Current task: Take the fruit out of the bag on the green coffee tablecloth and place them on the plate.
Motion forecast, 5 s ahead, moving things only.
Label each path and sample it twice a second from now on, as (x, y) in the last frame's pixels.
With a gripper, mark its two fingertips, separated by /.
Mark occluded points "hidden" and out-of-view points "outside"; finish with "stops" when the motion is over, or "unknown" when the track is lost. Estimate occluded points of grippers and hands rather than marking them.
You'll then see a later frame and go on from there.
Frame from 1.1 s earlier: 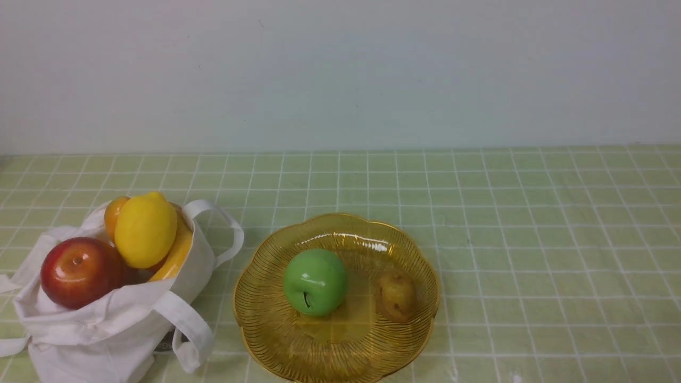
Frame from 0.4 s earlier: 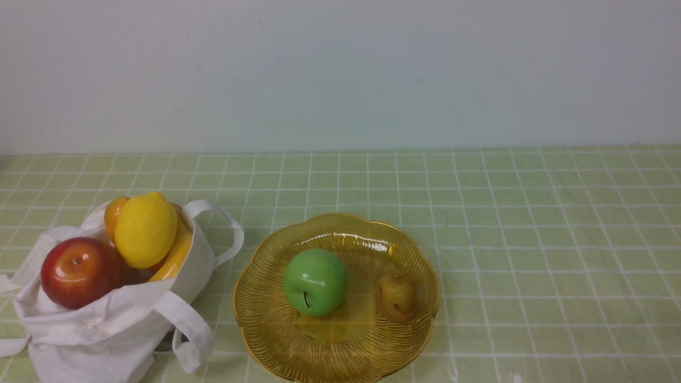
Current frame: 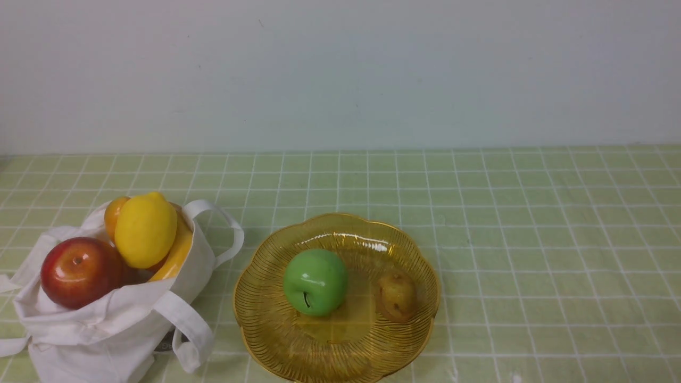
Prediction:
yellow lemon: (146, 230) (146, 230) (146, 230) (146, 230) (146, 230) (145, 232) (144, 234) (149, 234) (187, 218) (226, 201) (339, 266)
robot's left gripper: outside outside outside (76, 369)/(76, 369) (78, 319)/(78, 319) (68, 217)/(109, 212) (132, 204)/(180, 217) (130, 213)/(174, 229) (127, 199)/(168, 213) (179, 162)/(221, 161) (333, 245)/(368, 248)

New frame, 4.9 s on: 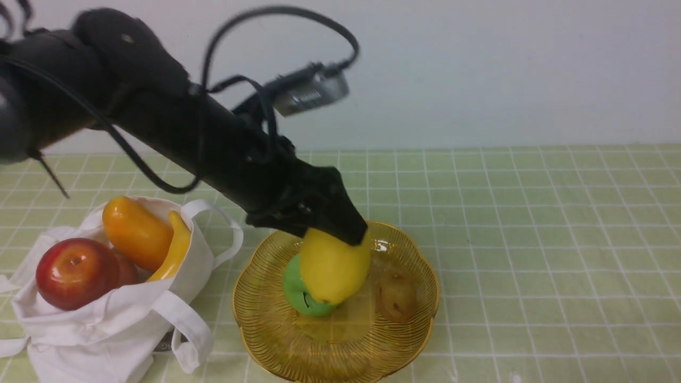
yellow lemon: (335, 261) (362, 298) (388, 316) (386, 316) (385, 317) stops
green apple: (315, 282) (309, 279) (293, 266) (301, 271) (310, 277) (315, 280) (308, 276) (301, 273) stops
brown potato-like fruit: (397, 295) (399, 292) (371, 262) (368, 261) (365, 261) stops
robot's left gripper: (321, 232)/(356, 233) (339, 244)/(383, 254) (321, 204)/(357, 217) (173, 105)/(173, 105) (73, 279)/(73, 279) (68, 339)/(68, 339) (79, 352)/(79, 352) (52, 374)/(52, 374) outside stops

